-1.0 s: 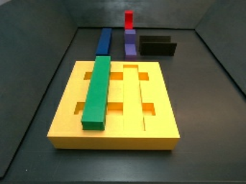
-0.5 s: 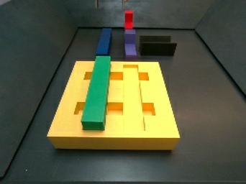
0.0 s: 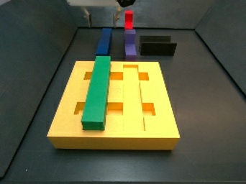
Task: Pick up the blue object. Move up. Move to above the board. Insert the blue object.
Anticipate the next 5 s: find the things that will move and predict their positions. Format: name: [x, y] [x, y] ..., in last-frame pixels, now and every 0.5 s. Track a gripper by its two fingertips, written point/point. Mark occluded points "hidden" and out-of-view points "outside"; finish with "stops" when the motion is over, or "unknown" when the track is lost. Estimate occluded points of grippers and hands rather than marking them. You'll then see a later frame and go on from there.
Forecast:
long blue block: [104, 43] [104, 43] [104, 43] [104, 43] [101, 43] [99, 43] [98, 43] [98, 41] [97, 38] hidden hidden
robot gripper: [90, 27]/[115, 28] [91, 35]/[114, 36] [91, 38]/[114, 39] [89, 40]/[113, 41] [92, 41]/[109, 42] [94, 42]/[106, 43] [94, 41]/[106, 42] [93, 40]/[105, 41] [93, 36]/[105, 38] outside outside

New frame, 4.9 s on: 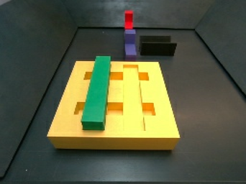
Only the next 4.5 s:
long blue block: hidden hidden hidden hidden hidden hidden [139, 68] [135, 83] [134, 90] [135, 94]
robot gripper: outside outside outside outside outside outside [127, 63]/[150, 64] [124, 77]/[146, 78] [123, 85]/[145, 85] [123, 89]/[145, 89]

